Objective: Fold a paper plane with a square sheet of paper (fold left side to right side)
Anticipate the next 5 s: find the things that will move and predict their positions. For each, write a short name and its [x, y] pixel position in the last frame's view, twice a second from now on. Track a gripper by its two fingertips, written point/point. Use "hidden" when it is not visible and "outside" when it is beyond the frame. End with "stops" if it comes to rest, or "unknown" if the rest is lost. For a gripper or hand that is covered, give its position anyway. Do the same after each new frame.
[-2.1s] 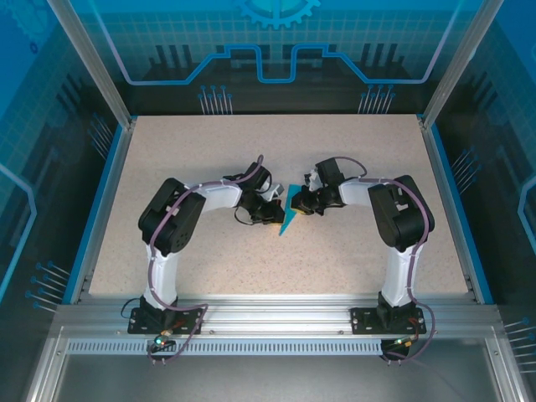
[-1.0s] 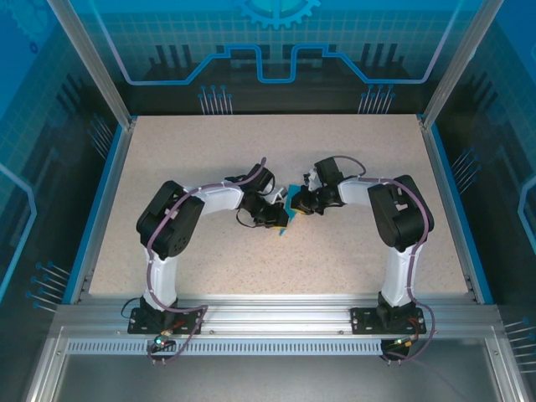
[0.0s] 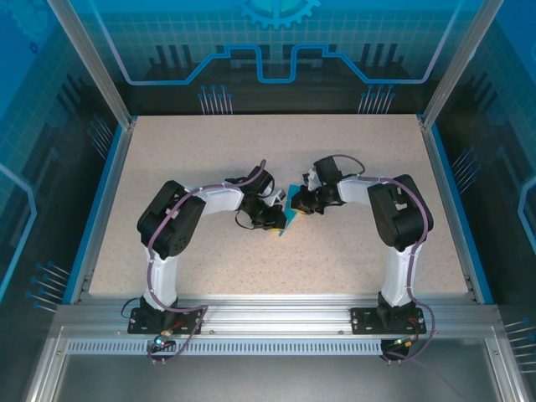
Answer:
blue paper plane: [292, 205] [292, 205] [292, 205] [292, 205] [292, 205] [292, 205] [293, 206] [294, 205] [295, 205] [293, 208] [287, 217]
robot's left gripper: [283, 229]/[284, 229] [282, 231]/[284, 231] [282, 235]/[284, 235] [281, 239]/[283, 239] [285, 231]/[288, 231] [284, 235]/[287, 234] [281, 239]/[284, 239] [263, 212]/[276, 212] [245, 204]/[262, 203] [234, 197]/[254, 195] [224, 192]/[247, 189]
robot's right gripper: [291, 208]/[293, 209] [291, 209]/[293, 209] [291, 209]/[293, 210] [291, 209]/[293, 210] [291, 209]/[293, 210] [291, 209]/[293, 210] [291, 208]/[294, 209] [300, 184]/[314, 191] [294, 204]/[303, 207] [293, 201]/[293, 202] [288, 224]/[289, 224]

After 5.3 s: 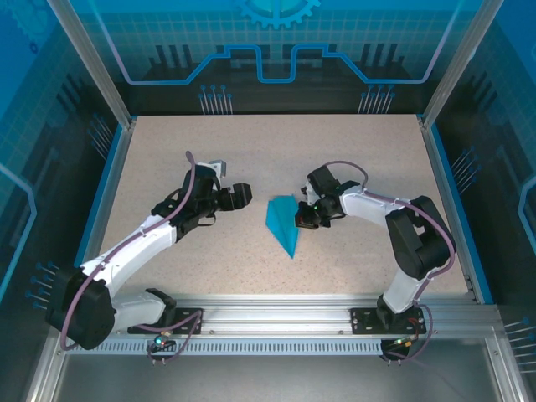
blue paper plane: [284, 222] [288, 223] [291, 224] [291, 224] [294, 213] [298, 200] stops
robot's left gripper: [224, 193]/[247, 191] [222, 193]/[248, 190] [220, 193]/[247, 189] [220, 194]/[246, 191] [219, 194]/[245, 190] [218, 192]/[245, 189] [218, 195]/[245, 192] [219, 195]/[245, 192] [217, 195]/[244, 191] [193, 187]/[220, 179] [156, 195]/[187, 188]
robot's right gripper: [297, 226]/[298, 226] [303, 223]/[314, 224] [290, 229]/[304, 227] [290, 234]/[301, 233] [292, 234]/[295, 234] [299, 202]/[302, 202] [301, 206]/[303, 206] [299, 207]/[304, 207] [296, 205]/[307, 204] [322, 187]/[353, 186] [361, 204]/[391, 208]

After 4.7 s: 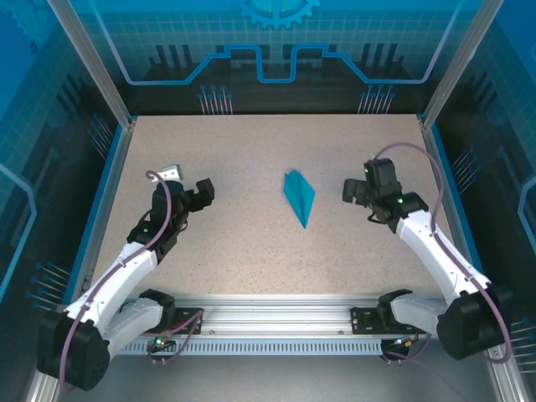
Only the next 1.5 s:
robot's left gripper: [175, 190]/[204, 182] [157, 201]/[187, 196] [173, 190]/[201, 190] [178, 187]/[205, 188]
robot's right gripper: [352, 188]/[384, 192] [355, 199]/[384, 200] [348, 191]/[376, 188] [347, 188]/[375, 185]

